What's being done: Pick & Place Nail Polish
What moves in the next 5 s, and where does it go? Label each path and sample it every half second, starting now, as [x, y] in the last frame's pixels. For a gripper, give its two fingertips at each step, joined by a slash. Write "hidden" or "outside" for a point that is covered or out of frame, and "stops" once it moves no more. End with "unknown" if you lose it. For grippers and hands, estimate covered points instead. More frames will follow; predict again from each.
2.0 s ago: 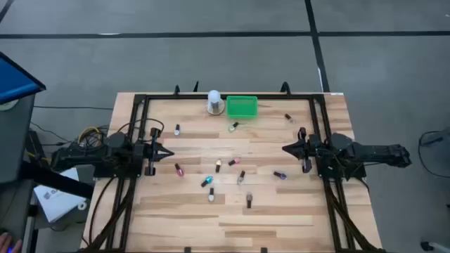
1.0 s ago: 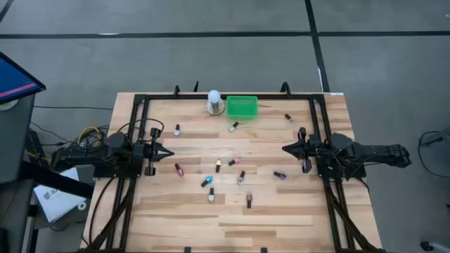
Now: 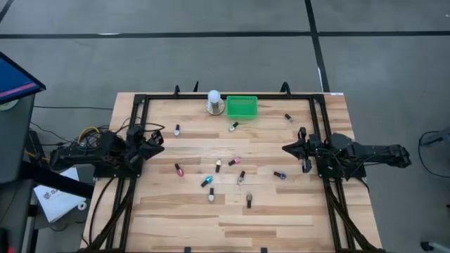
robot's left gripper: [164, 148]/[164, 148] [162, 122]/[162, 122] [181, 118]/[181, 118] [173, 123]/[181, 125] [172, 128]/[182, 130] [175, 134]/[182, 135] [180, 135]/[184, 135] [205, 105]/[208, 105] [242, 97]/[245, 99] [242, 99]/[245, 103] [240, 101]/[241, 105]
robot's right gripper: [282, 148]/[282, 148] [283, 146]/[283, 146] [293, 136]/[293, 136] stops

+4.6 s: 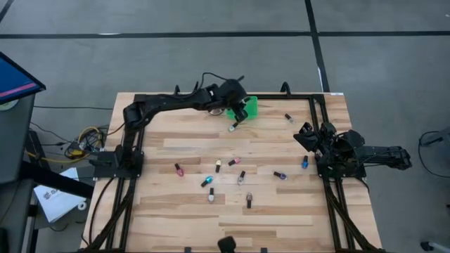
robot's left gripper: [242, 100]/[244, 104] [239, 101]/[241, 105] [240, 108]/[241, 112] [240, 108]/[241, 112] [239, 106]/[241, 111] [228, 77]/[234, 87] [176, 78]/[182, 85] [177, 97]/[181, 101] [177, 97]/[181, 102] [177, 97]/[181, 102] [175, 100]/[179, 105]
robot's right gripper: [294, 136]/[294, 136] [294, 136]/[294, 136] [294, 136]/[294, 136] [294, 136]/[294, 136] [294, 136]/[294, 136] [288, 114]/[290, 112] [283, 111]/[291, 106] [286, 120]/[293, 114] [284, 121]/[288, 116] [285, 122]/[287, 121] [274, 100]/[275, 99]

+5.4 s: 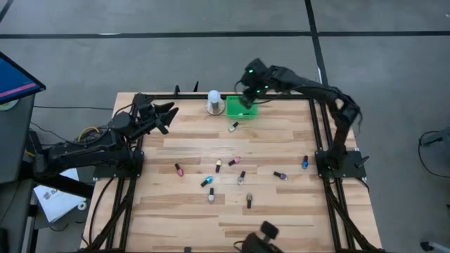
blue nail polish bottle: [305, 162] [305, 162] [305, 162] [305, 162] [305, 162] [302, 163] [300, 164] hidden hidden hidden [239, 110]
robot's right gripper: [245, 96]/[246, 94] [241, 108]/[244, 104] [263, 117]/[271, 111] [288, 151]/[299, 150] [296, 162]/[308, 160] [298, 163]/[307, 162] [299, 162]/[301, 162] [275, 146]/[276, 146] [244, 109]/[245, 108] [241, 108]/[243, 106] [254, 111]/[260, 104]

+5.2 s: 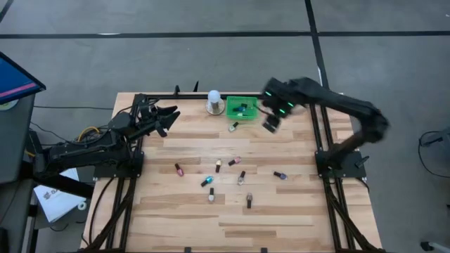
purple nail polish bottle: [281, 175] [281, 175] hidden hidden hidden hidden hidden hidden [241, 112] stops
robot's left gripper: [178, 107]/[180, 112] [178, 107]/[180, 112] [180, 108]/[182, 113] [180, 108]/[183, 113] [180, 108]/[183, 113] [180, 108]/[182, 113] [180, 108]/[183, 113] [186, 119]/[189, 125] [189, 160]/[187, 170] [185, 170]/[181, 180] [184, 167]/[179, 176]
robot's right gripper: [270, 124]/[275, 117] [279, 169]/[282, 160] [278, 177]/[280, 168] [280, 172]/[281, 171] [270, 163]/[270, 162] [244, 117]/[245, 115] [241, 109]/[241, 107] [240, 105]/[243, 98] [250, 94]/[253, 85] [255, 95]/[257, 86] [254, 99]/[257, 90]

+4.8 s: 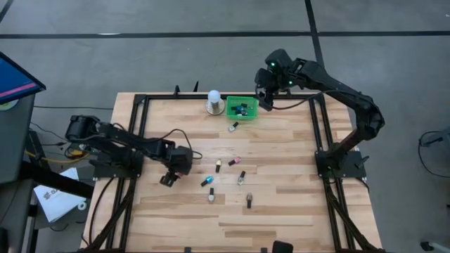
dark pink nail polish bottle: [179, 170] hidden hidden hidden [243, 103] [244, 105] [243, 108] stops
robot's left gripper: [184, 168]/[180, 177] [183, 169]/[180, 174] [184, 168]/[183, 171] [216, 139]/[216, 143] [244, 98]/[245, 101] [244, 100]/[245, 103] [242, 101]/[245, 106] [233, 113]/[239, 122] [229, 122]/[236, 130] [228, 121]/[235, 129] [229, 126]/[236, 133]
robot's right gripper: [254, 98]/[257, 89] [256, 101]/[258, 92] [258, 102]/[260, 94] [273, 93]/[275, 87] [280, 95]/[282, 88] [281, 96]/[283, 90] [281, 96]/[283, 90] [283, 99]/[284, 93] stops

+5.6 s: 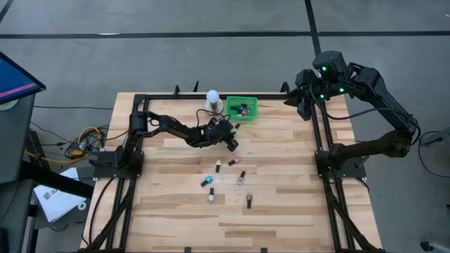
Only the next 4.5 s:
pale green nail polish bottle: [235, 129] [238, 137] [236, 111] [238, 109] [237, 109] stops
robot's left gripper: [230, 129]/[233, 132] [234, 136]/[236, 139] [232, 114]/[235, 116] [235, 109]/[238, 111] [234, 109]/[237, 112] [232, 107]/[237, 112] [228, 136]/[230, 144] [206, 169]/[209, 178] [205, 180]/[209, 188] [204, 180]/[205, 182]

